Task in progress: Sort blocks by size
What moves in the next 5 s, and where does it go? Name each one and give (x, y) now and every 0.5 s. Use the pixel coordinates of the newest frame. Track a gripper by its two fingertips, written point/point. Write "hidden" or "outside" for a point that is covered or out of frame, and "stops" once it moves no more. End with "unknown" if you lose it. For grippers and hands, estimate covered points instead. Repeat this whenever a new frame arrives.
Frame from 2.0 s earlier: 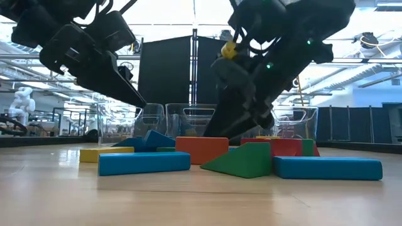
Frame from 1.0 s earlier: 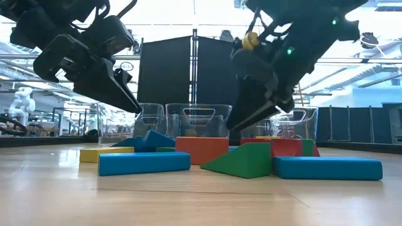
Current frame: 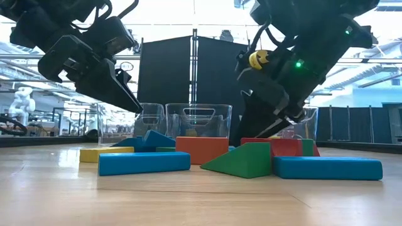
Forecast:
long blue block: (231, 152) (234, 152) (237, 151) (234, 87) (256, 73) hidden hidden hidden hidden hidden hidden
large green rectangular block: (300, 150) (333, 152) (361, 153) stops
robot's right gripper: (236, 145)/(248, 145) (242, 162)/(250, 157) (247, 154)/(251, 152) (237, 86)/(242, 90) (259, 72)/(264, 75) (279, 95)/(284, 94) (276, 123)/(281, 122) (266, 137)/(271, 137) (266, 135)/(271, 134) (269, 134)/(273, 134) (267, 116)/(272, 117)

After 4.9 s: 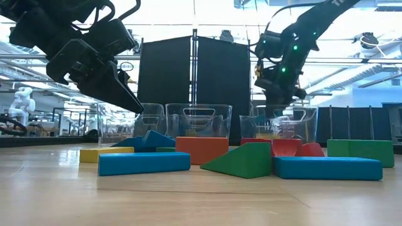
long blue block: (328, 168) (328, 168) (328, 168) (328, 168) (328, 168) (328, 168) (328, 168) (327, 168) (320, 167) (320, 152) (313, 92)
robot's left gripper: (143, 111)/(139, 110) (143, 111)/(139, 110) (142, 111)/(139, 111) (142, 111)/(139, 111) (141, 111)/(137, 110) (141, 111)/(136, 110) (145, 108)/(142, 108) (147, 106)/(144, 106) (148, 105)/(145, 105) stops
robot's right gripper: (267, 117)/(272, 117) (266, 126)/(271, 126) (265, 139)/(271, 138) (263, 119)/(272, 119) (263, 78)/(269, 82) (273, 57)/(274, 67) (308, 83)/(290, 93) (347, 151)/(309, 149) (353, 184)/(315, 175) (343, 179)/(326, 176) (336, 81)/(321, 90)

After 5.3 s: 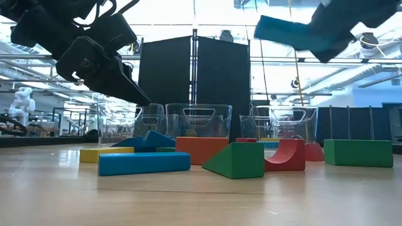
long blue block: (293, 35) (273, 41) (264, 61) (266, 85) (267, 106) (268, 126) (268, 139) stops
robot's right gripper: (305, 34)/(297, 46) (278, 41)/(277, 47) (270, 64)/(272, 66) (269, 88)/(273, 90) (273, 118)/(277, 119) (270, 132)/(274, 133) (267, 132)/(273, 132) (263, 113)/(268, 114) (259, 80)/(263, 85) (259, 59)/(259, 66) (250, 58)/(248, 65)

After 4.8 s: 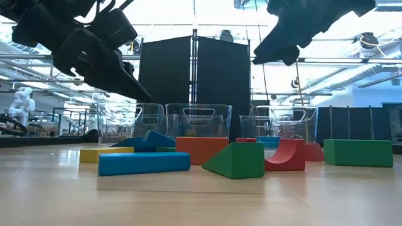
robot's left gripper: (151, 100)/(148, 99) (150, 102)/(148, 102) (147, 107)/(146, 104) (142, 112)/(142, 109) (137, 116)/(137, 113) (139, 102)/(135, 97) (166, 117)/(159, 116) (162, 103)/(143, 84) (142, 130)/(126, 109) (151, 166)/(140, 166) (151, 171)/(149, 175)
robot's right gripper: (255, 53)/(254, 61) (240, 72)/(236, 76) (224, 90)/(220, 90) (207, 117)/(208, 116) (203, 143)/(204, 141) (217, 151)/(217, 149) (238, 96)/(238, 96) (247, 98)/(246, 98) (245, 95)/(245, 95) (245, 94)/(245, 94) (249, 98)/(249, 97)

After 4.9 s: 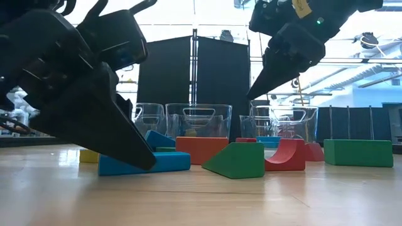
long blue block: (144, 163) (147, 161) (164, 109) (187, 83) (206, 66) (216, 55) (217, 54) (217, 54) (220, 55) (234, 72) (252, 92)
robot's left gripper: (152, 170)/(149, 175) (148, 168)/(147, 171) (167, 107)/(167, 105) (188, 87)/(190, 78) (206, 79)/(209, 68) (216, 64)/(218, 50) (218, 61)/(220, 46) (218, 62)/(220, 45) (204, 61)/(205, 42) (175, 46)/(175, 32) (151, 79)/(150, 71)
robot's right gripper: (249, 98)/(249, 98) (249, 97)/(249, 97) (244, 95)/(244, 96) (246, 75)/(241, 70) (239, 63)/(227, 48) (228, 60)/(222, 49) (225, 59)/(223, 54) (225, 59)/(224, 56) (229, 64)/(228, 61) (242, 82)/(243, 80) (256, 93)/(257, 93)

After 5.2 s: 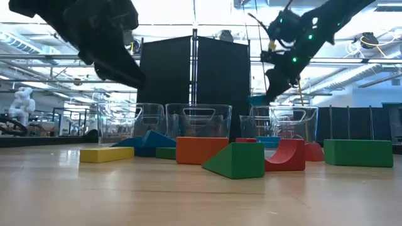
long blue block: (259, 100) (261, 114) (263, 128) (264, 141) stops
blue wedge block: (158, 141) (158, 141) (158, 141) (158, 141) (158, 141) (158, 141) (158, 141) (158, 141) (153, 143) (134, 151) (129, 153)
robot's left gripper: (144, 89)/(144, 82) (149, 84)/(148, 77) (149, 94)/(148, 89) (148, 105)/(147, 103) (151, 102)/(147, 101) (175, 99)/(169, 100) (176, 136)/(168, 139) (183, 146)/(173, 150) (188, 140)/(175, 142) (185, 145)/(174, 148) (193, 138)/(185, 142)
robot's right gripper: (265, 102)/(266, 101) (268, 127)/(270, 126) (270, 132)/(272, 131) (269, 132)/(272, 131) (264, 110)/(267, 110) (253, 57)/(253, 61) (257, 35)/(255, 41) (260, 28)/(258, 35) (260, 28)/(257, 35) (260, 29)/(258, 36) (263, 26)/(259, 33)

